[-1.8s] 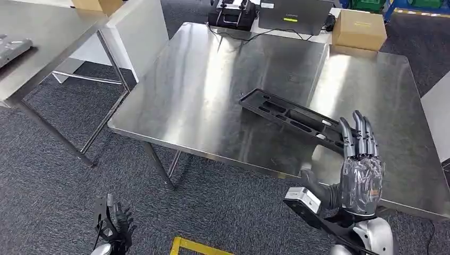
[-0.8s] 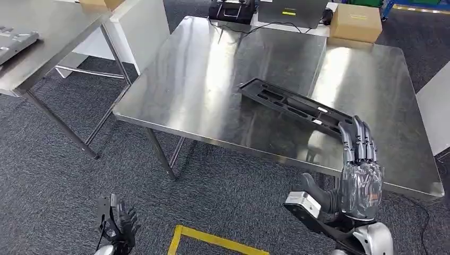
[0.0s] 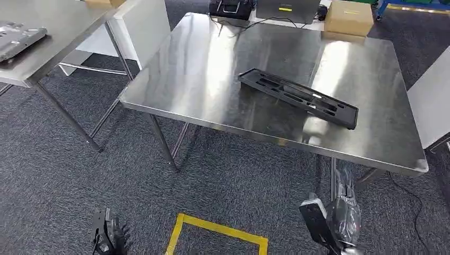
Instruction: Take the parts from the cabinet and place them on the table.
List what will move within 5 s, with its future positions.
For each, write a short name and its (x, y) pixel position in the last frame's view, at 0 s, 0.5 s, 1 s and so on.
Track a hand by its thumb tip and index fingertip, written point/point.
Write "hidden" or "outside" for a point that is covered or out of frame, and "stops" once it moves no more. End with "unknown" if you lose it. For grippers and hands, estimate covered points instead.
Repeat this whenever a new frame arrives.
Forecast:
left robot hand: (129, 243)/(116, 218) (128, 248)/(115, 222) (134, 249)/(121, 223) (141, 249)/(127, 224) (145, 247)/(132, 223) (147, 243)/(134, 220) (148, 239)/(135, 218) (148, 241)/(135, 218) (148, 242)/(135, 218) (150, 243)/(138, 217) (154, 242)/(143, 216)

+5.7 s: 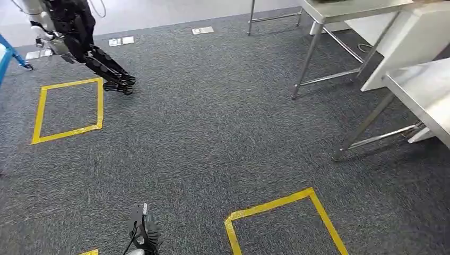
left robot hand: (160, 242)/(150, 215) (161, 246)/(151, 221) (162, 251)/(152, 226) (161, 253)/(151, 228) (161, 252)/(150, 227) (159, 248)/(150, 222) (158, 242)/(149, 216) (157, 241)/(148, 215) (158, 239)/(149, 212) (158, 236)/(150, 208) (159, 234)/(151, 205)

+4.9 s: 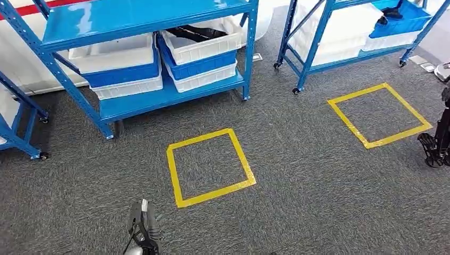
left robot hand: (159, 234)/(151, 204) (159, 234)/(151, 207) (159, 235)/(151, 207) (160, 235)/(152, 207) (161, 235)/(153, 208) (161, 228)/(151, 209) (162, 220)/(150, 209) stops

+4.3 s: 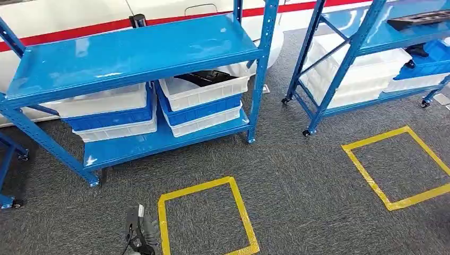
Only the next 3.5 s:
left robot hand: (157, 222)/(148, 212) (160, 222)/(150, 212) (161, 221)/(151, 211) (160, 221)/(150, 210) (162, 219)/(149, 212) (167, 215)/(147, 213) (166, 245)/(144, 238) outside

